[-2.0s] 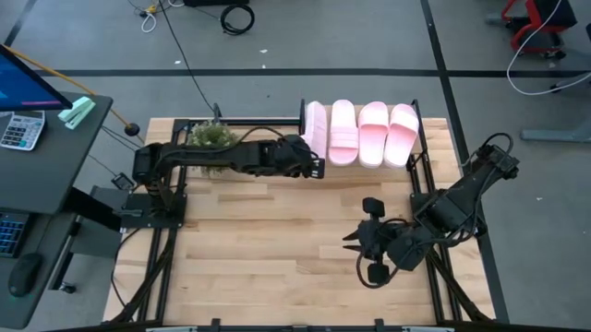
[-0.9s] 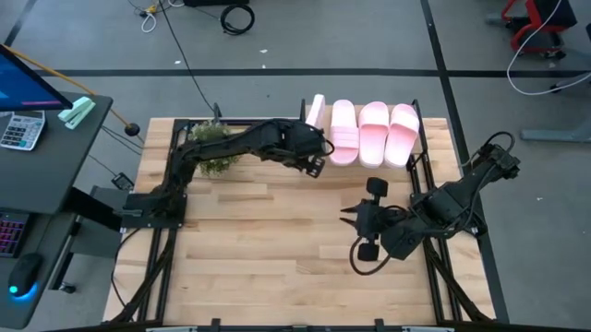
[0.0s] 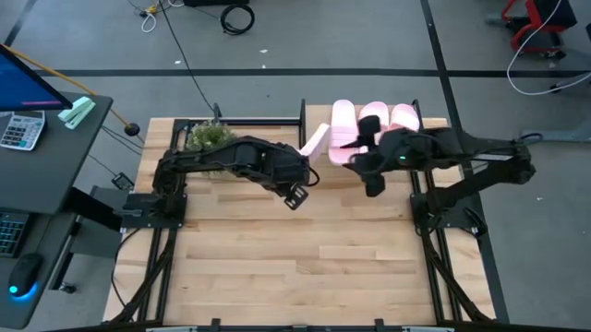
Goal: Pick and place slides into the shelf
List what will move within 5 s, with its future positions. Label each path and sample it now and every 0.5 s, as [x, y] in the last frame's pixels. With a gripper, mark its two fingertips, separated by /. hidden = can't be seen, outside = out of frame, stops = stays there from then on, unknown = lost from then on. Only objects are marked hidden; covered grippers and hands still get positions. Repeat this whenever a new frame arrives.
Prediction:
pink slide with ridged strap: [307, 151] [312, 160] [315, 169] [320, 167] [327, 152] [334, 137] [343, 143] [348, 143] [342, 139] [333, 133] [324, 128]
robot's left gripper: [286, 180]/[288, 183] [285, 193]/[287, 195] [284, 203]/[286, 206] [283, 193]/[289, 203] [264, 148]/[279, 167] [285, 118]/[298, 145] [302, 124]/[312, 149] [309, 130]/[313, 142] [316, 133]/[318, 137] [309, 122]/[311, 125] [321, 131]/[322, 134]
robot's right gripper: [342, 164]/[340, 147] [323, 165]/[319, 150] [323, 178]/[316, 162] [328, 171]/[326, 166] [354, 156]/[353, 151] [355, 147]/[354, 141] [361, 153]/[360, 147] [368, 154]/[367, 148] [371, 164]/[367, 146] [375, 165]/[373, 137] [383, 177]/[380, 152]

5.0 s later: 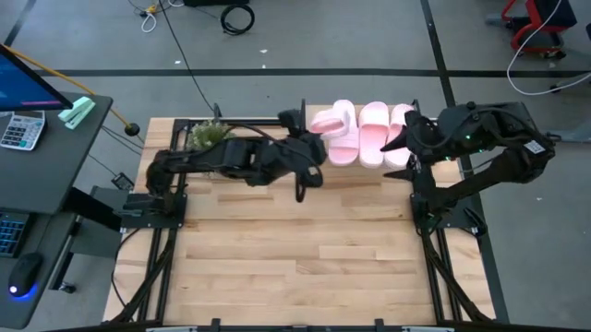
pink slide with ridged strap: [324, 128] [322, 128] [319, 127] [319, 133] [319, 131] [316, 128] [310, 130] [315, 132] stops
robot's left gripper: [321, 131]/[322, 134] [324, 132]/[324, 135] [318, 128]/[318, 131] [317, 143]/[316, 146] [325, 163]/[324, 165] [314, 148]/[313, 150] [309, 146]/[308, 148] [321, 155]/[320, 157] [328, 160]/[327, 162] [322, 154]/[320, 163] [319, 151]/[315, 165]
robot's right gripper: [383, 177]/[380, 152] [392, 206]/[387, 181] [392, 222]/[387, 196] [390, 228]/[385, 202] [391, 231]/[386, 205] stops

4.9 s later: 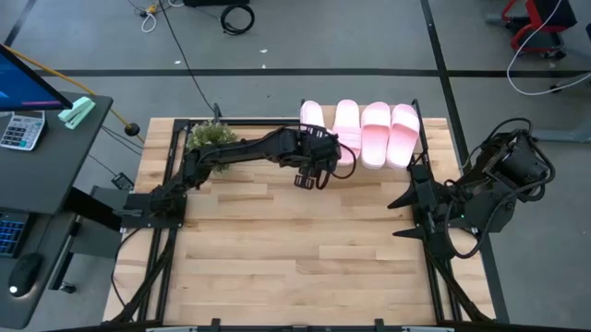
robot's left gripper: [320, 150]/[317, 163] [316, 146]/[311, 163] [306, 125]/[306, 144] [293, 118]/[303, 127] [303, 122]/[308, 124] [302, 127]/[302, 128] [306, 134]/[307, 134] [310, 134]/[311, 134] [313, 138]/[314, 138] [318, 138]/[318, 138] [315, 133]/[318, 135]
robot's right gripper: [394, 235]/[389, 208] [394, 235]/[389, 208] [395, 235]/[388, 208] [393, 232]/[387, 205] [389, 223]/[386, 198] stops

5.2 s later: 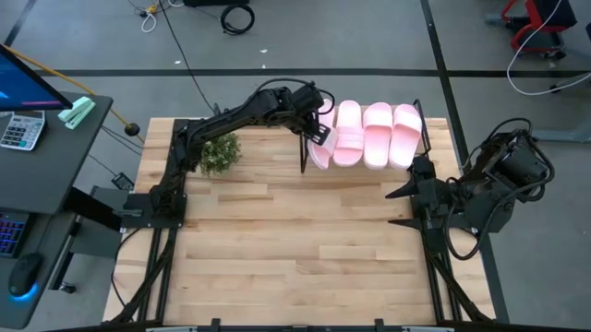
robot's left gripper: [313, 132]/[318, 135] [309, 124]/[315, 128] [309, 124]/[317, 129] [304, 128]/[311, 134] [301, 125]/[313, 135] [295, 116]/[309, 127] [293, 111]/[307, 122] [271, 88]/[287, 100] [256, 80]/[274, 91] stops
robot's right gripper: [389, 222]/[387, 198] [386, 209]/[385, 186] [386, 208]/[386, 185] [388, 212]/[387, 189] [388, 212]/[387, 189] [388, 208]/[388, 186] [386, 202]/[388, 181] [386, 189]/[393, 173] [384, 182]/[390, 167] stops

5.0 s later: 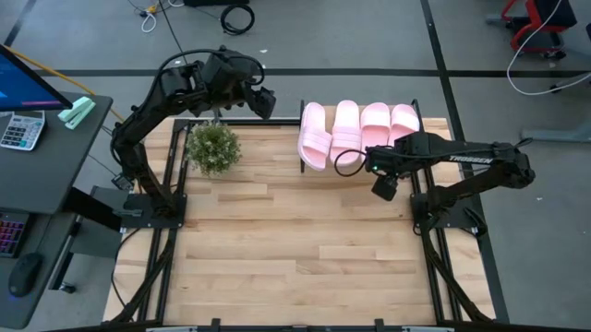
pink slide with plain strap: [403, 136] [403, 136] [403, 136] [403, 136] [402, 137] [401, 143] [399, 145] [398, 145] [396, 146] [394, 152] [396, 154]
robot's right gripper: [385, 178]/[393, 164] [390, 177]/[397, 162] [388, 173]/[394, 159] [391, 167]/[394, 160] [393, 167]/[393, 166] [393, 174]/[393, 173] [391, 174]/[391, 174] [389, 167]/[389, 167] [385, 159]/[385, 159] [381, 151]/[381, 151] [379, 153]/[379, 153]

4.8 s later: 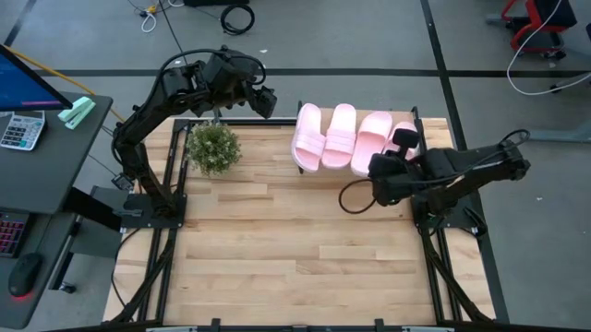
robot's left gripper: [256, 78]/[274, 89] [256, 78]/[274, 89] [257, 78]/[274, 90] [254, 74]/[271, 88] [249, 68]/[266, 81] [242, 59]/[260, 73] [238, 51]/[255, 64] [238, 50]/[256, 62] [239, 47]/[257, 60] [241, 48]/[258, 61] [248, 55]/[264, 68]
robot's right gripper: [378, 153]/[378, 153] [383, 152]/[384, 151] [386, 150]/[393, 136] [383, 148]/[390, 135] [387, 146]/[394, 132] [391, 143]/[399, 130] [394, 139]/[398, 133] [394, 137]/[395, 136] [385, 145]/[385, 144] [362, 173]/[364, 167] [350, 194]/[352, 187]

